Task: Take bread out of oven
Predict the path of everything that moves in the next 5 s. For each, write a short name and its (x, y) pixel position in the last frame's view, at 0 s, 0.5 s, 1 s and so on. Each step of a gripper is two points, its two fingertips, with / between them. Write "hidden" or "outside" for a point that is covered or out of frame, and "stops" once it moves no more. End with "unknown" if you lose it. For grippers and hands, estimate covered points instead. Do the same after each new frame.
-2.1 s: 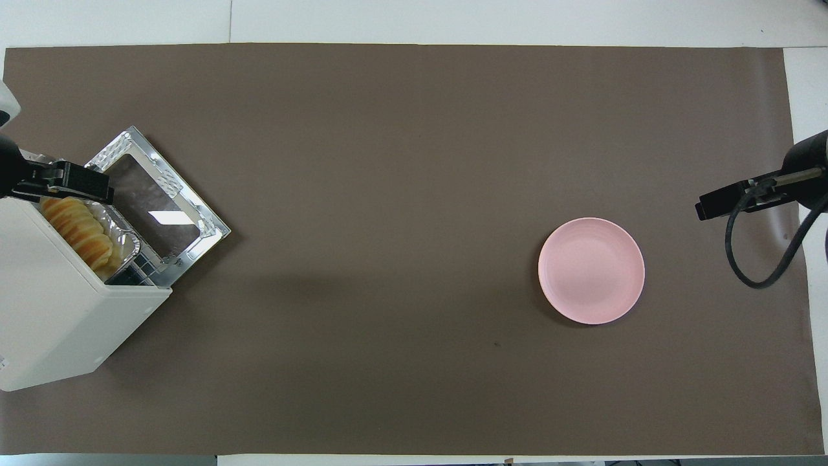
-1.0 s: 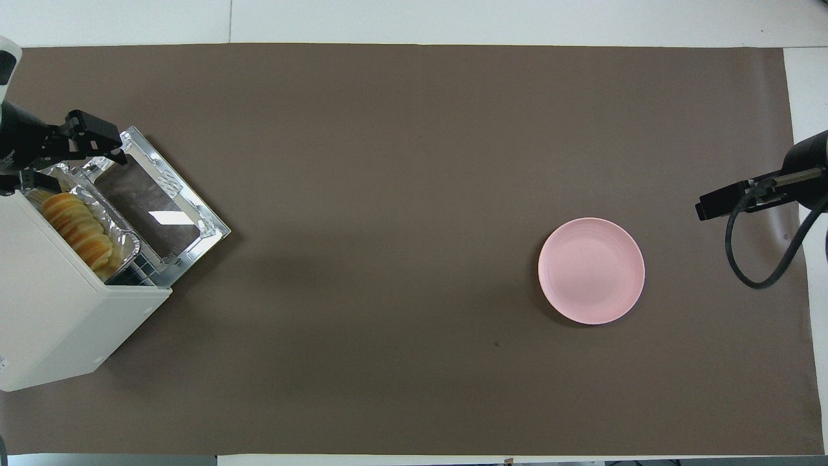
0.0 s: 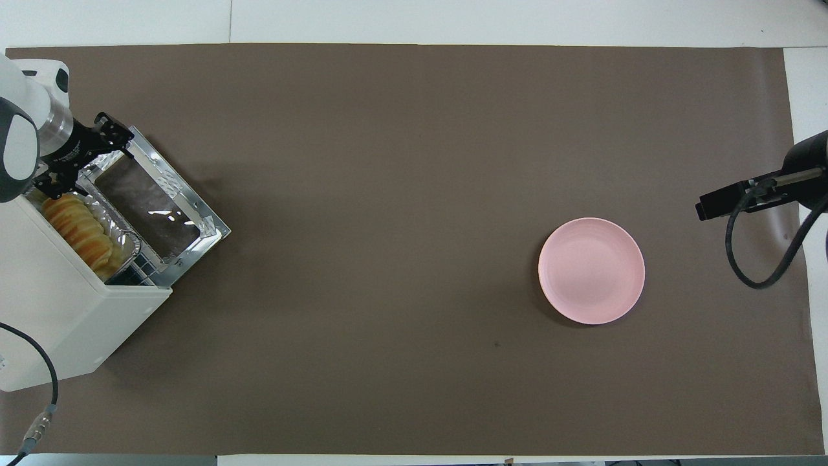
foil tray: (79, 224) (79, 224) (81, 223) (111, 214) (228, 184) (339, 211) (382, 225) (388, 228) stops
golden ridged bread: (78, 230) (78, 230) (79, 230) (110, 218) (226, 185) (326, 208) hidden (384, 227) stops
robot's left gripper: (123, 154)/(81, 189) (129, 173)/(88, 207) (134, 191)/(110, 213) (138, 187)/(137, 188) (269, 152)/(268, 152) (379, 200)/(378, 200) (415, 222)/(412, 222) (407, 197)/(365, 205) (190, 182)/(130, 197) (137, 223)/(74, 238) (135, 227)/(70, 236)
robot's right gripper: (767, 196)/(702, 211) (767, 196)/(702, 211) (767, 196)/(702, 211) (767, 196)/(702, 211) (767, 196)/(702, 211) (767, 196)/(702, 211) (767, 196)/(702, 211) (767, 203)/(702, 217) (688, 204)/(624, 218) (480, 214)/(427, 217) (441, 206)/(395, 207)

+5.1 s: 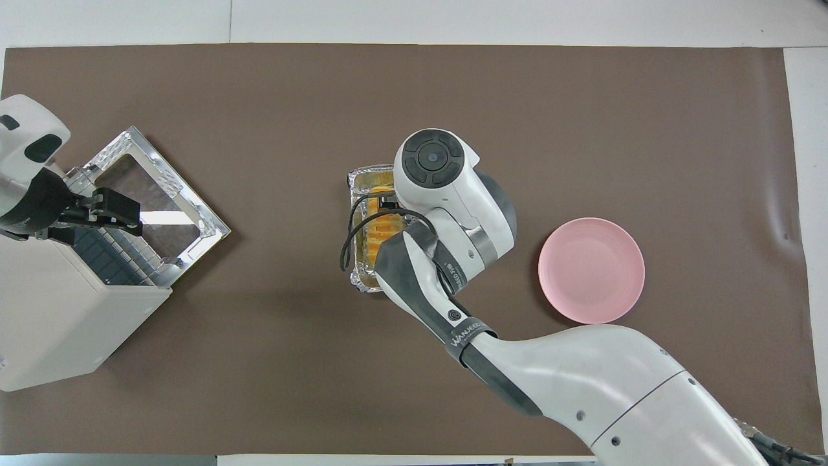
foil tray: (388, 228) (389, 227) (389, 227) (445, 182) (513, 160) (555, 151) stops
golden ridged bread: (384, 227) (385, 226) (387, 225) (444, 182) (508, 160) (546, 153) (547, 153) (547, 153) (548, 154) (556, 161) (586, 189)
robot's left gripper: (135, 227)/(70, 236) (126, 216)/(59, 225) (124, 216)/(57, 225) (120, 216)/(52, 225) stops
robot's right gripper: (442, 205)/(396, 207) (434, 211)/(410, 212) (419, 217)/(418, 217) (481, 173)/(480, 173) (585, 130)/(584, 130) (578, 142)/(576, 142) (588, 143)/(567, 149) (572, 139)/(539, 148) (559, 150)/(538, 156) (563, 157)/(558, 158) (590, 189)/(586, 190)

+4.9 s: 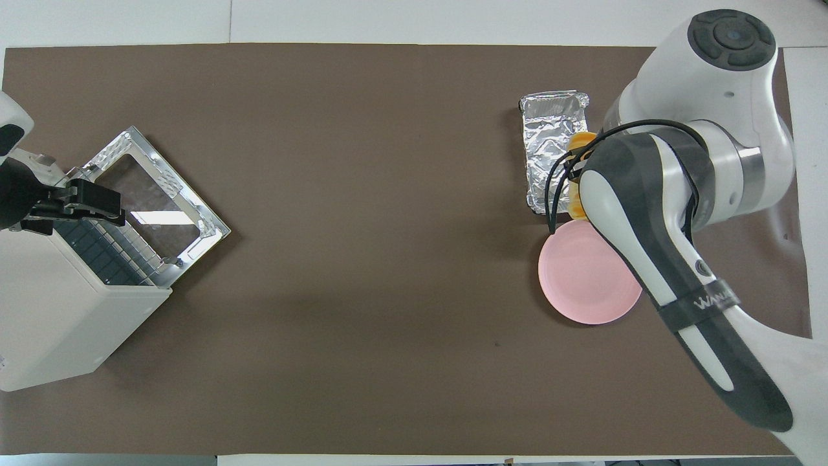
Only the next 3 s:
golden ridged bread: (586, 177) (586, 248) (586, 284) stops
robot's right gripper: (590, 178)/(585, 180) (589, 258)/(584, 259) (584, 292)/(580, 293) (596, 286)/(574, 291) (649, 246)/(596, 258) (737, 235)/(672, 247) (781, 220)/(713, 229)

